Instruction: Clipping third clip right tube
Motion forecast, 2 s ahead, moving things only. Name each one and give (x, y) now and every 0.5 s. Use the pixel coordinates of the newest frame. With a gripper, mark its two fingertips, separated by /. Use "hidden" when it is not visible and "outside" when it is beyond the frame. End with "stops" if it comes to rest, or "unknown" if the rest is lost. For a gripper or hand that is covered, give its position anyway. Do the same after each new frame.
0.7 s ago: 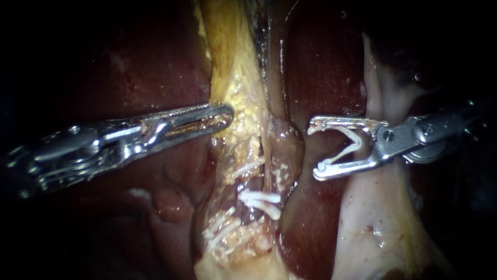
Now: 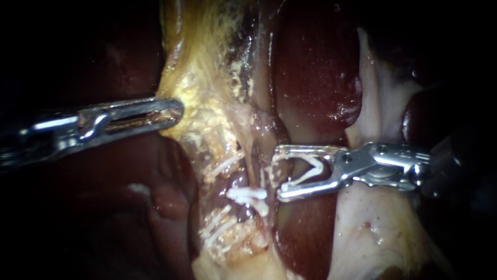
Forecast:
white surgical clip: (304, 169) (266, 169) (262, 180) (258, 191) (246, 169)
yellowish gallbladder: (215, 72) (206, 71) (203, 70) stops
left gripper: (182, 104)/(180, 114) (175, 106)/(172, 116) (165, 100)/(163, 110) (155, 93)/(153, 103) (159, 96)/(157, 105)
right gripper: (276, 151)/(280, 196) (239, 152)/(242, 190) (234, 166)/(239, 201) (228, 180)/(236, 213) (213, 163)/(219, 187)

